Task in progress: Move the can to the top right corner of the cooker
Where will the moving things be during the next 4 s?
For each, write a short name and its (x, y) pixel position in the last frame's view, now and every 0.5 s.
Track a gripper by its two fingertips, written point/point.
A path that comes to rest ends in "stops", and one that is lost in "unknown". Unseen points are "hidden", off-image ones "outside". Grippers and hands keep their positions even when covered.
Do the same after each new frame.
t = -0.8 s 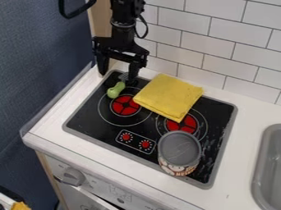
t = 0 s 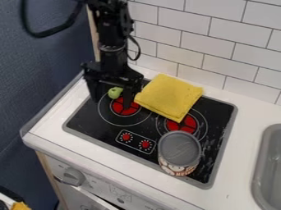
can with grey lid: (179, 153) (179, 153) (179, 153) (184, 151) (190, 148) (200, 138) (213, 122) (221, 108) (222, 106)
black robot gripper: (96, 101)/(127, 108) (105, 137)/(138, 152) (127, 160)/(158, 185) (141, 160)/(169, 182) (154, 160)/(180, 179) (168, 150)/(193, 169) (183, 132)/(208, 151) (191, 115)/(218, 133) (190, 111)/(215, 129)

